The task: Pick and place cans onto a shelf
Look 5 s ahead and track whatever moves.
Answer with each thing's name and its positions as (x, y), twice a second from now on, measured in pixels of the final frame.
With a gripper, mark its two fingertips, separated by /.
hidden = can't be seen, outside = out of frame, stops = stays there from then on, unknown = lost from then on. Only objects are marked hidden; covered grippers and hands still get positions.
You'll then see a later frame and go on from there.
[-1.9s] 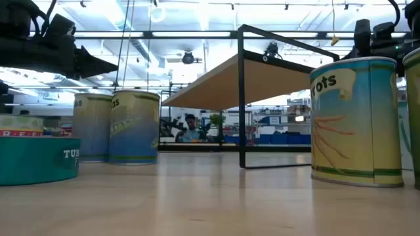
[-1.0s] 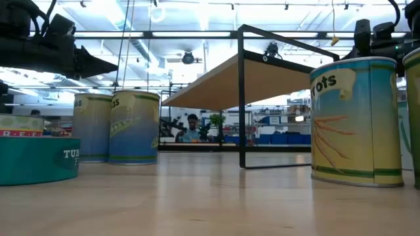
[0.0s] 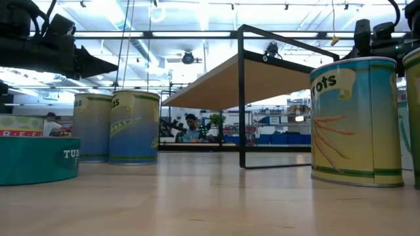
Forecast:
peaches can: (94, 128) (94, 128) (94, 128) (94, 128) (94, 128) (94, 128) (94, 128) (94, 128) (94, 128) (98, 128) (102, 128)
robot's left gripper: (117, 69)/(117, 69) (117, 54)/(117, 54) (116, 49)/(116, 49) (112, 30)/(112, 30) (118, 35)/(118, 19) (109, 39)/(109, 12) (72, 50)/(70, 22) (58, 76)/(47, 57) (71, 104)/(58, 95) (97, 116)/(92, 111) (109, 114)/(106, 109)
robot's right gripper: (322, 71)/(323, 72) (322, 70)/(323, 72) (322, 69)/(323, 71) (322, 62)/(323, 64) (322, 55)/(322, 57) (321, 53)/(321, 55) (322, 32)/(322, 34) (311, 33)/(312, 37) (310, 28)/(311, 34) (310, 23)/(311, 29) (310, 23)/(311, 29)

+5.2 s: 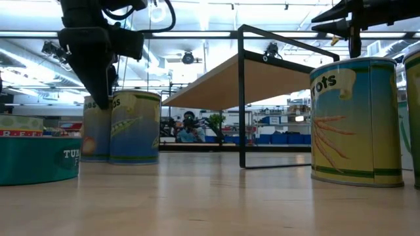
peaches can: (102, 128) (116, 128) (133, 100) (163, 85) (198, 74) (211, 79) (212, 83) stops
robot's left gripper: (110, 113)/(105, 109) (121, 113)/(119, 111) (137, 94)/(133, 88) (153, 52)/(151, 42) (197, 58)/(200, 55) (210, 72)/(214, 69) (209, 74)/(213, 70) (208, 74)/(211, 72) (213, 72)/(213, 69) (214, 71)/(212, 71) (209, 71)/(206, 75)
robot's right gripper: (310, 23)/(311, 29) (310, 23)/(311, 29) (310, 22)/(311, 28) (310, 19)/(310, 25) (306, 17)/(307, 24) stops

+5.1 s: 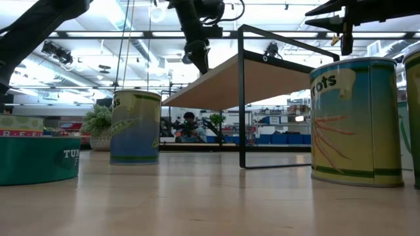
peaches can: (211, 83) (205, 82) (194, 81) (181, 81) (180, 81) (180, 81) (188, 82) (201, 84) (211, 85) stops
robot's left gripper: (207, 71)/(205, 76) (204, 71)/(205, 74) (194, 53)/(197, 52) (192, 54)/(196, 51) (179, 41)/(186, 35) (161, 67)/(164, 62) (170, 74)/(173, 78) (182, 71)/(188, 76) (192, 75)/(199, 81) (188, 75)/(195, 77) (189, 74)/(197, 75)
robot's right gripper: (304, 17)/(304, 24) (304, 16)/(304, 23) (304, 10)/(304, 17) (305, 5)/(304, 12) (304, 7)/(304, 15) (304, 9)/(304, 16) (304, 8)/(304, 15) (304, 8)/(304, 15) (304, 8)/(303, 15) (279, 38)/(280, 43) (248, 63)/(250, 67)

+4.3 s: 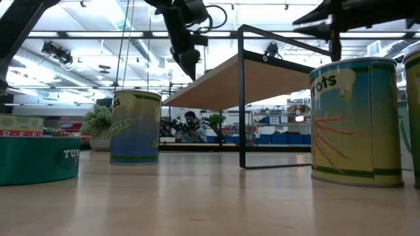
robot's left gripper: (188, 74)/(195, 79) (189, 74)/(196, 76) (190, 74)/(198, 75) (193, 74)/(201, 73) (196, 71)/(205, 71) (196, 74)/(205, 74) (191, 76)/(199, 77) (187, 80)/(191, 78) (197, 78)/(205, 78) (199, 81)/(206, 83) (187, 76)/(194, 76)
robot's right gripper: (291, 26)/(291, 33) (259, 55)/(261, 59) (237, 78)/(240, 81) (226, 85)/(229, 88) (223, 85)/(226, 88) (224, 88)/(226, 91) (224, 85)/(226, 88) (233, 78)/(236, 81) (246, 70)/(248, 72) (250, 58)/(252, 60) (262, 52)/(265, 55)

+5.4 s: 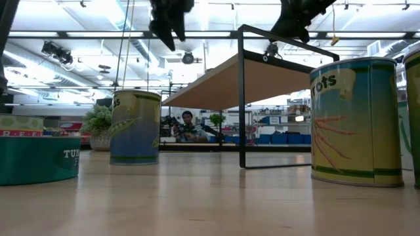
peas can: (135, 127) (135, 127) (135, 127) (135, 127) (138, 127) (142, 128) (145, 128) (145, 128) (145, 98) (156, 61) (169, 55)
robot's left gripper: (173, 49)/(183, 40) (150, 27)/(149, 8) (103, 64)/(105, 44) (96, 122)/(100, 107) (112, 140)/(114, 129) (130, 142)/(142, 131) (137, 134)/(151, 126) (139, 132)/(150, 127) (140, 105)/(147, 95) (150, 63)/(158, 45) (165, 61)/(172, 48)
robot's right gripper: (267, 36)/(269, 40) (267, 33)/(269, 37) (266, 29)/(267, 33) stops

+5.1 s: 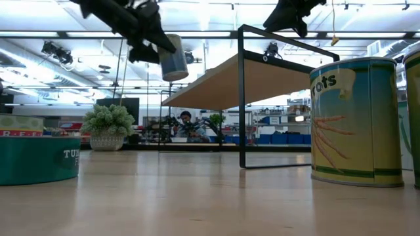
peas can: (172, 58) (182, 72) (178, 78) (177, 79) (176, 80) (176, 80) (177, 81) stops
robot's left gripper: (168, 63)/(175, 51) (180, 77)/(183, 69) (177, 82)/(176, 76) (175, 83)/(175, 79) (175, 83)/(176, 79) (175, 83)/(176, 82) (182, 78)/(183, 77) (184, 75)/(187, 73) (186, 71)/(191, 70) (188, 70)/(192, 69) (192, 63)/(196, 62)
robot's right gripper: (263, 26)/(265, 30) (261, 20)/(263, 26) (259, 14)/(261, 19) (258, 12)/(260, 17) stops

